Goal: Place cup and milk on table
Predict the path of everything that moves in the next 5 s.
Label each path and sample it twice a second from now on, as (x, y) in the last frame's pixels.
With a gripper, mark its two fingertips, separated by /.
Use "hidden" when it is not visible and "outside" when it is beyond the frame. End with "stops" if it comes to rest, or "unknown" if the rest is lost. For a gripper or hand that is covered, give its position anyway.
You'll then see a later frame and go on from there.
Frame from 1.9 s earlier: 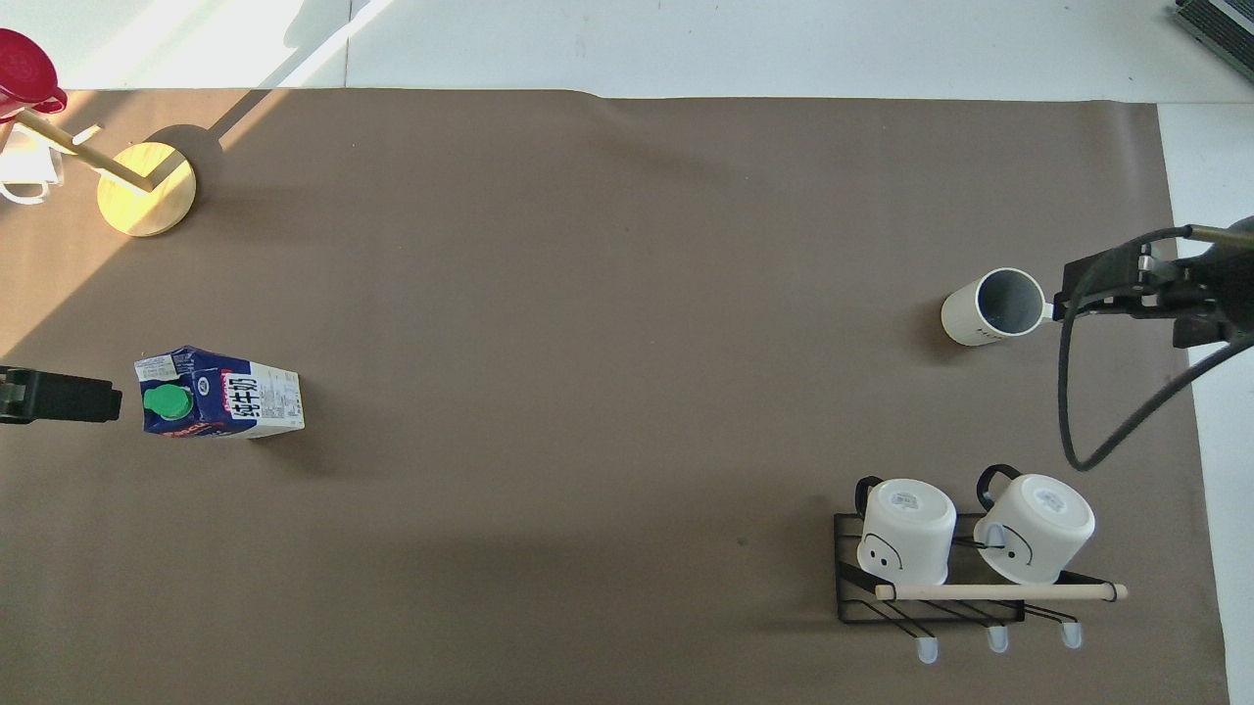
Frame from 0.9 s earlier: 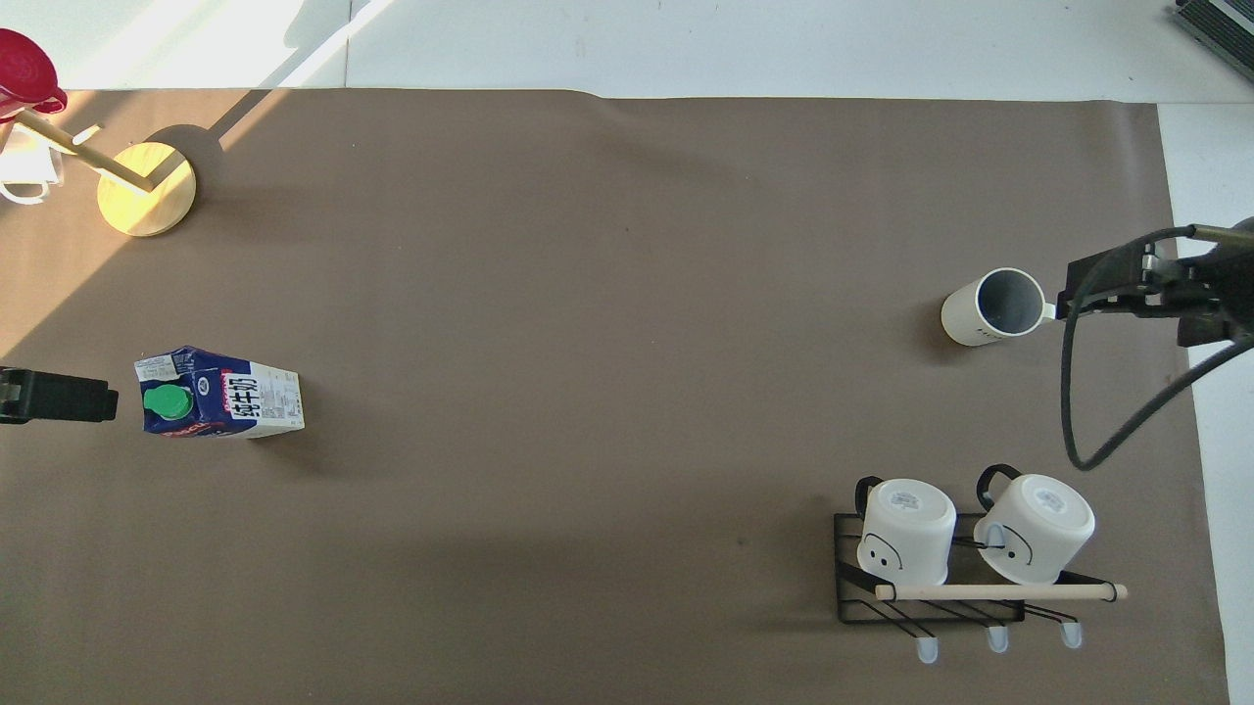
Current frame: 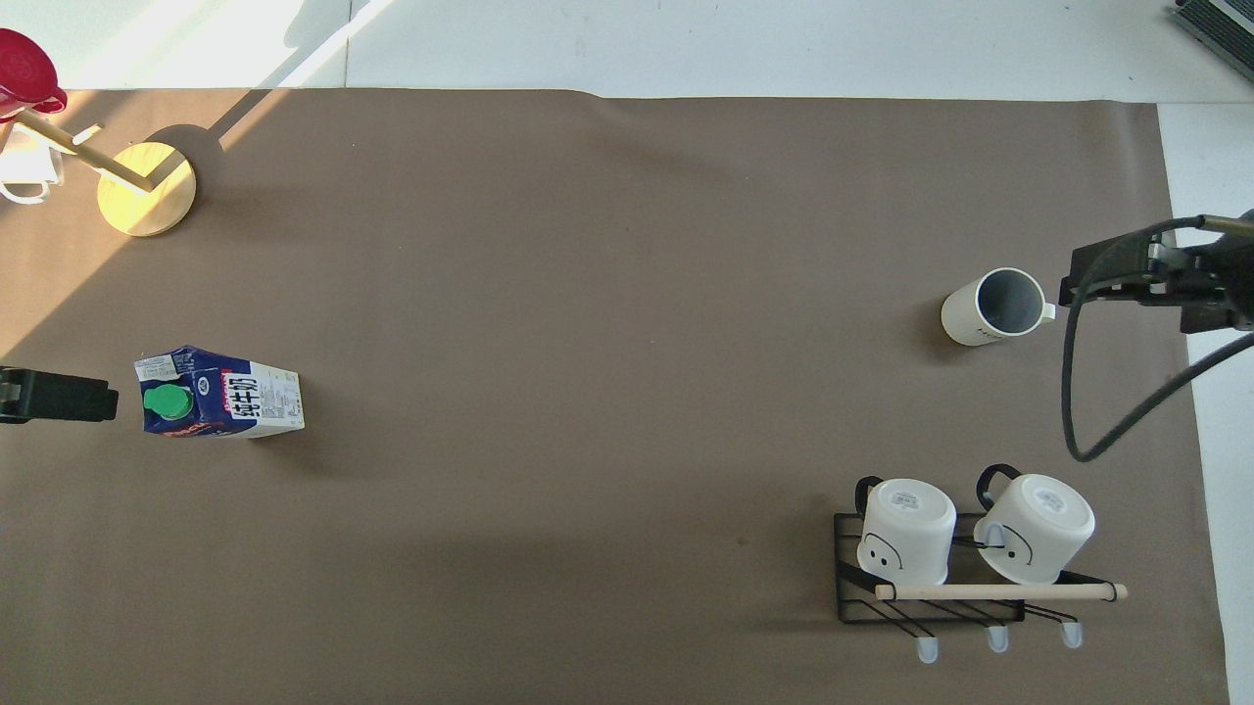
robot's right gripper: (1184, 317)/(1069, 293) (1183, 318)/(1068, 293) (1190, 318)/(1075, 293) (1189, 319)/(1075, 294) (1167, 310)/(1061, 292) (1111, 324)/(1020, 309) (1076, 335)/(995, 325) (1049, 318)/(972, 312) (1029, 308)/(956, 305) (1016, 312)/(946, 310) (983, 315)/(966, 315)

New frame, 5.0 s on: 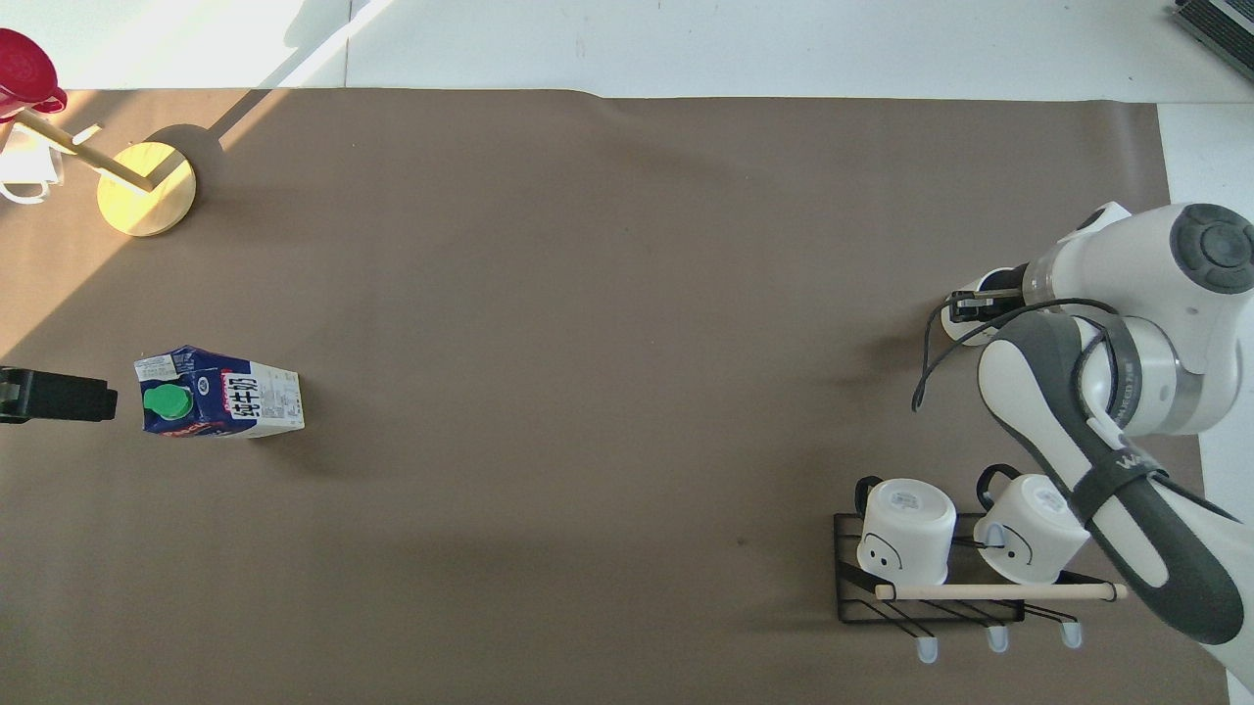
white cup with grey interior: (993, 307) (999, 311) (989, 300) hidden hidden hidden hidden hidden hidden hidden (562, 398)
robot's right gripper: (984, 315)/(964, 315) (976, 315)/(972, 315) (976, 308)/(973, 308) (882, 290)/(878, 290) (718, 298)/(714, 297) (578, 353)/(575, 353) (517, 397)/(513, 397) (535, 393)/(529, 393) (554, 384)/(502, 379) (625, 324)/(540, 305) (832, 273)/(743, 242)

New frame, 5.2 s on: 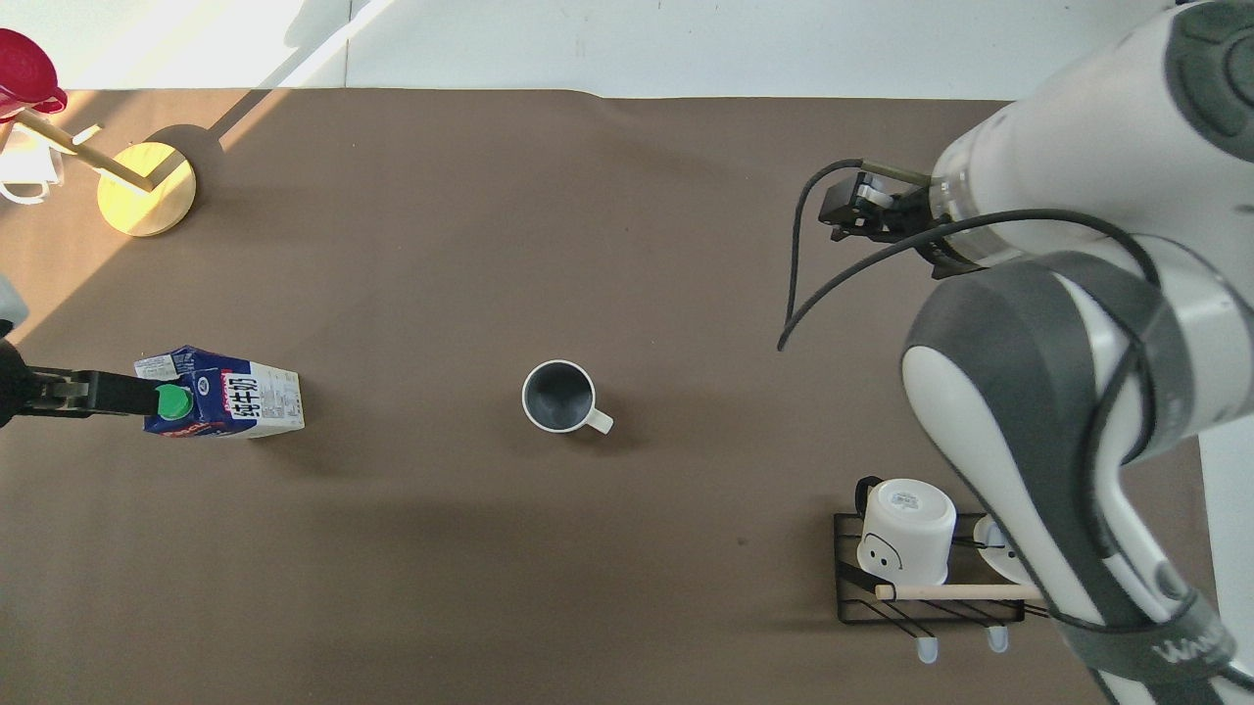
blue and white milk carton: (221, 394) (221, 394) (219, 394) (223, 392) (268, 364) (395, 372) (425, 380) stops
robot's left gripper: (136, 402)/(27, 402) (202, 395)/(110, 390) (221, 401)/(134, 396) (193, 399)/(153, 395) (241, 364)/(201, 365) (390, 367)/(351, 369) (417, 374)/(380, 376) (434, 375)/(367, 378) (385, 358)/(284, 366) (193, 356)/(72, 355) (124, 356)/(1, 359)
robot's right gripper: (924, 265)/(832, 231) (1143, 308)/(1033, 274) (1179, 351)/(1058, 322) (1178, 343)/(1056, 329) stops

